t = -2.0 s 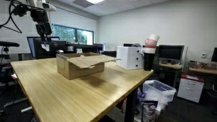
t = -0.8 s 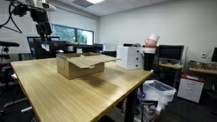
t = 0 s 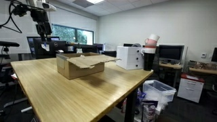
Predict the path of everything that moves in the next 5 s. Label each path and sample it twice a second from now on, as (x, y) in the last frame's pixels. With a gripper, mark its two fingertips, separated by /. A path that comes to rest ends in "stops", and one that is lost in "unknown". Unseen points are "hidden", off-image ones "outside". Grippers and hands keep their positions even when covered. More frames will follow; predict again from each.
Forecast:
gripper: (49, 42)/(44, 42) (49, 42)/(44, 42) (49, 42)/(44, 42) (49, 42)/(44, 42) (49, 42)/(44, 42) (49, 42)/(44, 42) (49, 42)/(44, 42) (49, 42)/(44, 42) (51, 41)/(47, 41) (68, 39)/(63, 40) (74, 42)/(71, 44)

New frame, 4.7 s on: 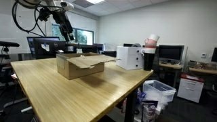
gripper: (72, 40)/(69, 42) (75, 44)/(72, 46) (74, 47)/(71, 50) (70, 48)/(68, 51) (68, 48)/(66, 52) (68, 49)/(66, 53) (68, 52)/(65, 56) (67, 55)/(65, 57) (67, 56)/(66, 57) stops

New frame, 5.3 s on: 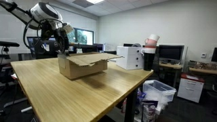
cardboard box: (84, 64) (86, 62) (88, 59) (86, 60) (86, 60) (88, 60) (89, 57) (88, 54) (86, 51) (85, 49) (83, 47)
gripper: (68, 57)/(68, 57) (71, 56)/(71, 57) (71, 57)/(71, 57) (70, 58)/(70, 58) (70, 57)/(70, 58) (72, 57)/(72, 57) (73, 56)/(73, 57) (73, 57)/(73, 58) (70, 58)/(70, 59) (67, 59)/(67, 60) (66, 59)/(66, 60)

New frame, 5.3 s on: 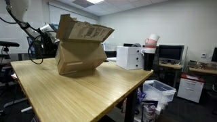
cardboard box: (82, 46) (82, 46) (82, 47) (86, 49) (83, 46) (78, 43) (74, 42) (72, 41) (69, 44) (67, 53) (66, 54)
gripper: (66, 59)/(66, 60) (66, 59)/(65, 60) (66, 60)/(65, 60) (67, 59)/(67, 59) (66, 60)/(66, 61) (64, 62)/(63, 63) (62, 64)/(62, 65) (61, 64)/(61, 65) (59, 65)/(59, 66) (57, 66)/(56, 68) (57, 62)/(55, 69)

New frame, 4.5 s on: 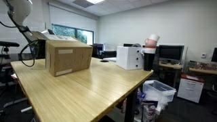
cardboard box: (67, 54) (66, 54) (65, 54) (65, 53) (64, 51) (64, 50) (64, 49) (64, 48) (65, 47) (66, 48) (67, 51)
yellow block: hidden hidden (44, 62) (39, 66) (37, 67) stops
gripper: (57, 66)/(56, 68) (57, 62)/(55, 69) (59, 57)/(56, 68) (57, 57)/(53, 67) (57, 51)/(52, 60) (56, 47)/(50, 54) (50, 44)/(42, 48) (49, 39)/(41, 43) (56, 37)/(49, 41) (65, 35)/(61, 39) (68, 36)/(67, 40)

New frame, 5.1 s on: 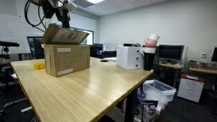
cardboard box: (67, 52) (67, 55) (66, 59) (66, 59) (66, 58) (69, 58) (75, 57) (77, 57) (77, 56) (77, 55) (76, 55)
gripper: (69, 37)/(68, 40) (70, 40)/(70, 42) (69, 44)/(69, 44) (69, 44)/(69, 44) (70, 44)/(70, 44) (72, 44)/(72, 44) (78, 44)/(78, 44) (81, 44)/(81, 44) (80, 44)/(80, 44) (79, 44)/(79, 44) (78, 44)/(78, 44)

